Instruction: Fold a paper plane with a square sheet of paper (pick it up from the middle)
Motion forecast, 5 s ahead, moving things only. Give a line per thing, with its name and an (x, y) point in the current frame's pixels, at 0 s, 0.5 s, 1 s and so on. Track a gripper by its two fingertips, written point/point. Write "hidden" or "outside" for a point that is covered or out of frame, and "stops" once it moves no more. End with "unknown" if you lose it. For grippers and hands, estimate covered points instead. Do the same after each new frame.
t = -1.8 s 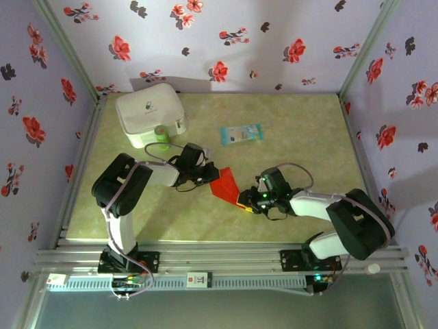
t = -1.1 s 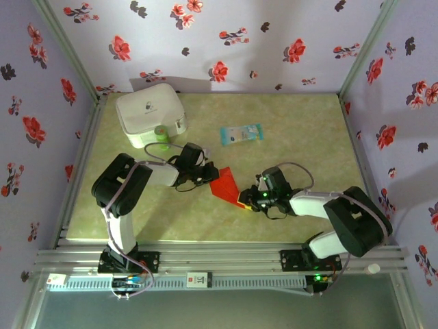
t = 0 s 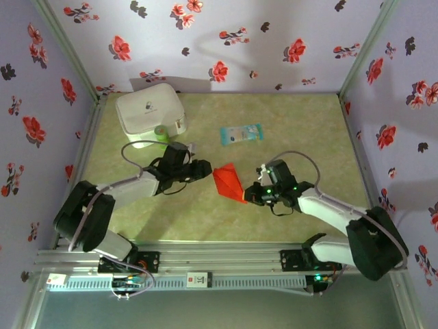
red folded paper: (229, 183) (255, 160) (255, 167) (234, 185) stops
robot's left gripper: (205, 171)/(211, 168) (190, 167)/(197, 164) (169, 170)/(177, 166) (158, 171)/(168, 165) (168, 175)/(177, 170) (183, 177)/(190, 172) (189, 174)/(195, 169) (192, 176)/(197, 172) (208, 170)/(209, 170) (227, 172)/(227, 172) (228, 179)/(228, 179)
robot's right gripper: (244, 197)/(244, 197) (265, 181)/(265, 181) (269, 182)/(269, 182) (236, 207)/(239, 203) (233, 193)/(243, 189) (234, 186)/(239, 188) (229, 188)/(232, 189) (233, 197)/(234, 198) (229, 195)/(230, 196) (228, 193)/(229, 194) (233, 189)/(237, 193)

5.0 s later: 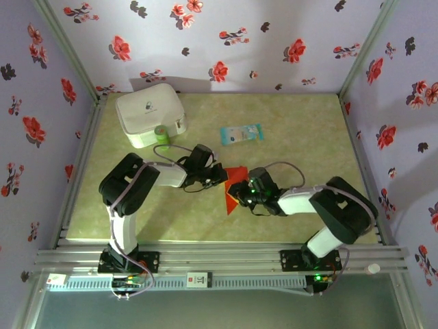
robot's right gripper: (229, 192)/(232, 195) (252, 184)/(257, 190) (245, 183)/(249, 187) (244, 180)/(247, 183) (245, 181)/(245, 182) (249, 185)/(249, 186) (249, 187)/(250, 187) (249, 186)/(250, 188) (249, 181)/(252, 186) (244, 178)/(246, 182) (245, 181)/(245, 181)

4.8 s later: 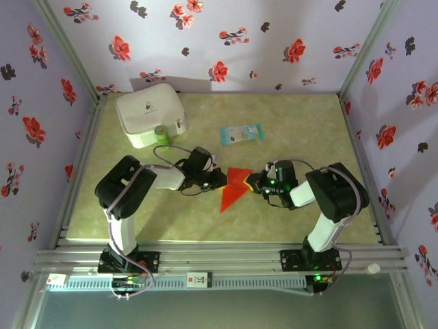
robot's left gripper: (227, 183)/(228, 183) (226, 184)/(233, 185) (227, 193)/(237, 200) (225, 196)/(233, 201) (226, 196)/(231, 200) (226, 196)/(231, 199) (225, 196)/(229, 198) (226, 196)/(228, 198) (229, 197)/(231, 198) (231, 196)/(234, 197) (232, 194)/(235, 196)
robot's right gripper: (245, 181)/(245, 181) (245, 180)/(245, 180) (243, 179)/(243, 179) (243, 178)/(243, 179) (243, 178)/(243, 178) (243, 178)/(243, 178) (243, 178)/(243, 178) (245, 176)/(248, 181) (256, 181)/(261, 186) (257, 183)/(262, 189) (252, 185)/(257, 189)

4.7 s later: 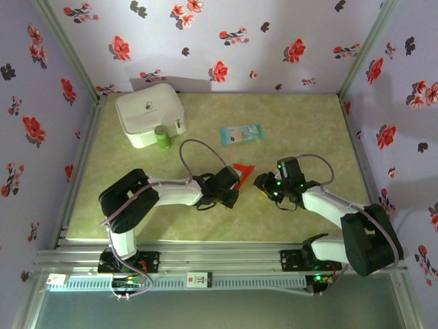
robot's right gripper: (256, 184)/(261, 189) (249, 186)/(253, 189) (246, 186)/(249, 188) (245, 186)/(248, 188) (244, 186)/(247, 188) (243, 185)/(245, 187) (240, 181)/(240, 181) stops

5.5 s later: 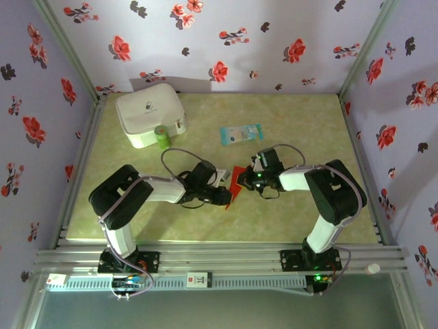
robot's left gripper: (230, 199)/(232, 200) (230, 201)/(230, 201) (228, 205)/(229, 205) (228, 207)/(228, 207) (227, 207)/(227, 207) (227, 209)/(227, 209) (227, 211)/(228, 211) (229, 192)/(231, 192) (239, 194)/(239, 194) (235, 196)/(235, 196) (235, 197)/(235, 197)

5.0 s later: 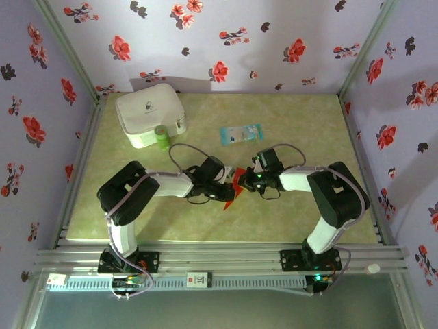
robot's left gripper: (235, 197)/(235, 197) (235, 197)/(235, 197) (235, 197)/(235, 197) (235, 197)/(235, 197) (235, 197)/(235, 197) (235, 197)/(235, 197) (234, 198)/(234, 198) (237, 203)/(237, 203) (235, 204)/(235, 204) (232, 205)/(233, 206) (225, 209)/(225, 209)
robot's right gripper: (239, 184)/(239, 184) (241, 178)/(242, 179) (244, 180)/(244, 180) (254, 175)/(254, 175) (250, 167)/(250, 168) (242, 185)/(242, 185) stops

